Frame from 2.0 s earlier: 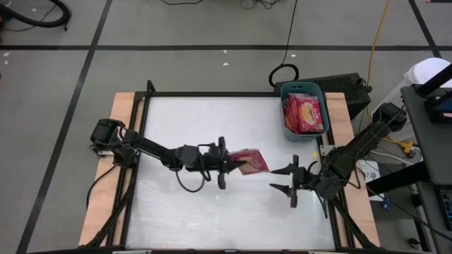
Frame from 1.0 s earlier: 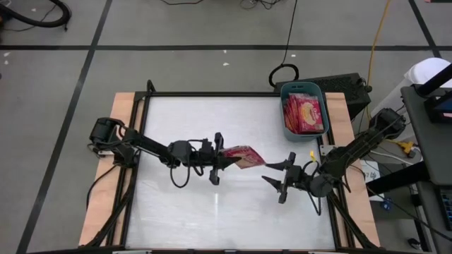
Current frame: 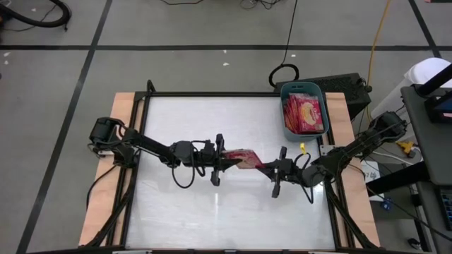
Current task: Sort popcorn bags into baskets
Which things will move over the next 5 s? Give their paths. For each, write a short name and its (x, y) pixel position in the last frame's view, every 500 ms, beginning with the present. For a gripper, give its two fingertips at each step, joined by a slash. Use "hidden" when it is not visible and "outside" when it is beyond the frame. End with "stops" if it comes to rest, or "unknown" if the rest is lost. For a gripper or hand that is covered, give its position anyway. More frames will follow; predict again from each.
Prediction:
red popcorn bag: (243, 159) (263, 136) (296, 106) (305, 98) (308, 96) (309, 98) (305, 104) (312, 92) (315, 83) (304, 89) (303, 98)
robot's left gripper: (243, 158)/(243, 160) (241, 147)/(243, 158) (239, 155)/(241, 165) (239, 165)/(240, 173) (239, 167)/(239, 176) (239, 167)/(240, 175) (240, 165)/(241, 173) (241, 154)/(242, 162) (242, 148)/(243, 156) (242, 151)/(243, 158) (242, 154)/(243, 161)
robot's right gripper: (256, 165)/(256, 164) (274, 149)/(274, 149) (306, 120)/(306, 120) (315, 115)/(315, 115) (313, 118)/(313, 118) (316, 113)/(316, 113) (310, 120)/(310, 120) (310, 111)/(310, 111) (322, 99)/(322, 99) (294, 102)/(294, 101) (310, 108)/(310, 108)

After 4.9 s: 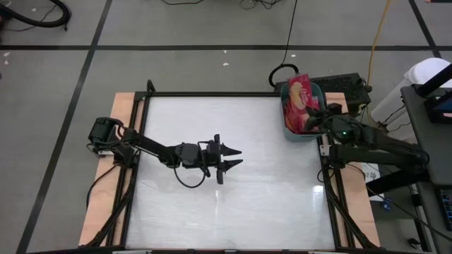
red popcorn bag: (301, 96) (311, 104) (311, 109) (311, 111) stops
robot's left gripper: (242, 153)/(243, 161) (242, 157)/(242, 165) (241, 161)/(242, 169) (241, 161)/(242, 169) (239, 152)/(239, 161) (224, 158)/(224, 158) (213, 156)/(213, 156) (204, 152)/(204, 152) (202, 155)/(202, 156) (193, 155)/(193, 156) (190, 153)/(191, 153)
robot's right gripper: (306, 107)/(306, 107) (317, 115)/(318, 115) (318, 118)/(320, 118) (321, 114)/(325, 114) (302, 110)/(304, 105) (281, 126)/(281, 125) (277, 140)/(277, 140) (276, 148)/(276, 148) (275, 151)/(275, 151) (277, 154)/(277, 154) (282, 153)/(282, 153)

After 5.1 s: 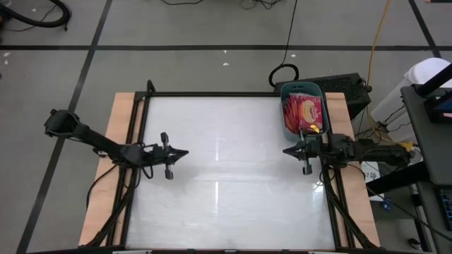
robot's left gripper: (190, 153)/(190, 153) (187, 150)/(187, 151) (187, 151)/(187, 151) (182, 150)/(182, 151) (176, 150)/(176, 151) (176, 146)/(176, 147) (177, 152)/(177, 152) stops

